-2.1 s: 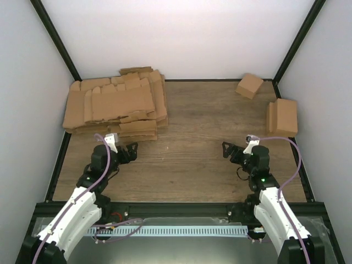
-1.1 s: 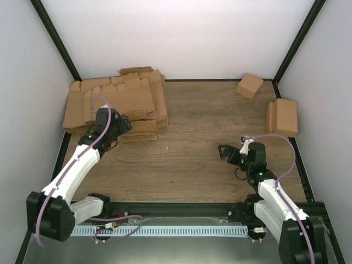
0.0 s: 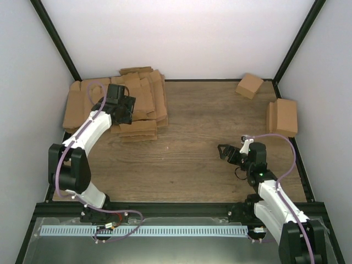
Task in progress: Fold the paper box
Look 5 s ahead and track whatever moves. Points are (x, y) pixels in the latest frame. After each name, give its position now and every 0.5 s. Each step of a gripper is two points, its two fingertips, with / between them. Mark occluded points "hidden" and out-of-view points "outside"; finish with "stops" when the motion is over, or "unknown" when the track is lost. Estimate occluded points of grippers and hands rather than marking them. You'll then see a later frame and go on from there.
flat cardboard box blank: (122, 103) (122, 103) (122, 103) (122, 103) (122, 103) (122, 103) (122, 103) (122, 103) (122, 103) (122, 101) (111, 103)
robot's left gripper: (130, 116)/(133, 101) (134, 119)/(136, 106) (137, 119)/(138, 107) (139, 119)/(140, 109) (140, 115)/(140, 114) (136, 103)/(136, 103) (124, 108)/(123, 99) (133, 119)/(133, 103) (138, 118)/(139, 104) (140, 116)/(140, 115) (129, 98)/(129, 98)

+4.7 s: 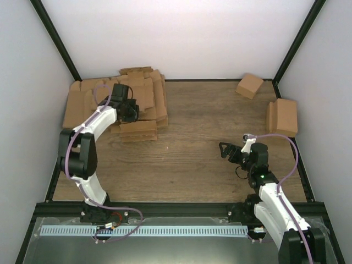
flat cardboard box blank: (122, 98) (102, 107) (98, 123) (114, 98) (142, 99) (171, 130) stops
robot's left gripper: (138, 111)/(138, 111) (117, 94)/(117, 94) (110, 131)/(110, 131) (111, 97)/(110, 96) (154, 140)/(156, 133) (124, 127)/(138, 111) (120, 127)/(137, 118) (131, 131)/(143, 124) (140, 135)/(150, 128) (144, 131)/(155, 126) (148, 129)/(160, 126)
robot's right gripper: (220, 144)/(234, 148) (220, 144)/(234, 148) (220, 144)/(234, 149) (220, 146)/(234, 151) (220, 146)/(235, 152) (215, 144)/(229, 151) (197, 143)/(206, 149) (194, 142)/(201, 148) (190, 142)/(196, 148) stops

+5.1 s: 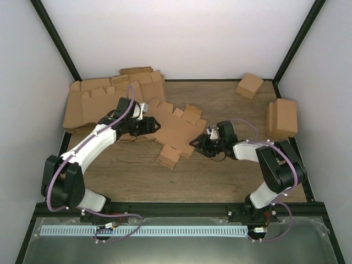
robot's left gripper: (149, 129)/(160, 126) (152, 127)/(163, 126) (153, 128)/(165, 127) (156, 130)/(168, 130) (159, 131)/(172, 135) (175, 137)/(183, 142) (181, 138)/(188, 144) (180, 136)/(189, 141) (174, 129)/(185, 135) (173, 132)/(184, 136) (175, 134)/(185, 138)
robot's right gripper: (190, 144)/(195, 149) (188, 146)/(193, 151) (188, 145)/(193, 150) (185, 137)/(190, 142) (182, 130)/(186, 134) (188, 131)/(193, 136) (198, 145)/(202, 148) (198, 149)/(201, 151) (197, 150)/(200, 152) (197, 153)/(199, 154) (196, 149)/(198, 150)

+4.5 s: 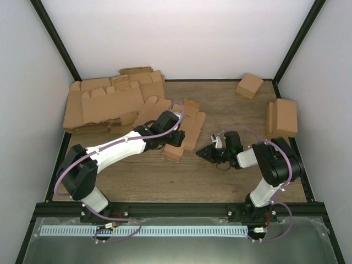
robot's left gripper: (173, 132)/(184, 136) (175, 134)/(185, 138) (175, 135)/(184, 139) (175, 135)/(184, 139) (175, 137)/(184, 141) (176, 139)/(185, 143) (181, 134)/(189, 138) (181, 136)/(191, 141) (184, 141)/(190, 146) stops
robot's right gripper: (197, 153)/(199, 154) (196, 148)/(197, 149) (196, 144)/(198, 146) (196, 143)/(197, 144) (194, 141)/(195, 143) (192, 140)/(193, 141) (192, 138)/(192, 138) (194, 145)/(194, 145) (198, 146)/(198, 147) (201, 147)/(202, 148) (201, 146)/(202, 147)

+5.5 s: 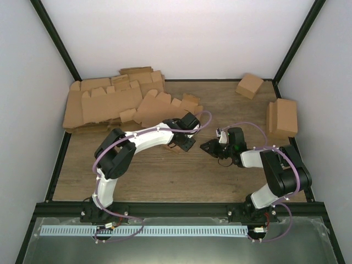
robot's left gripper: (184, 141)/(187, 144) (181, 137)/(187, 142) (181, 136)/(189, 141) (183, 138)/(191, 144) (181, 136)/(187, 139) (180, 134)/(190, 140) (168, 121)/(177, 130) (162, 118)/(167, 130) (165, 116)/(167, 126) (165, 119)/(167, 129) (164, 121)/(165, 130)
robot's right gripper: (201, 146)/(202, 147) (201, 146)/(202, 147) (200, 146)/(202, 147) (200, 146)/(202, 147) (200, 146)/(202, 147) (200, 146)/(202, 147) (201, 140)/(203, 141) (208, 134)/(210, 134) (210, 138)/(212, 138) stops

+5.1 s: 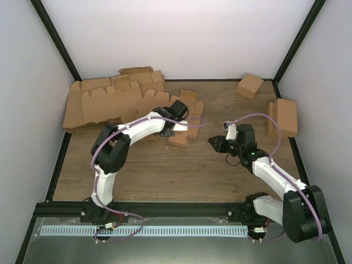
robot's left gripper: (164, 122)/(165, 131) (163, 122)/(164, 132) (162, 123)/(162, 133) (162, 122)/(162, 131) (163, 120)/(163, 130) (164, 113)/(166, 131) (160, 100)/(164, 120) (157, 89)/(166, 110) (161, 90)/(174, 108) (154, 107)/(174, 105) (157, 124)/(165, 114)

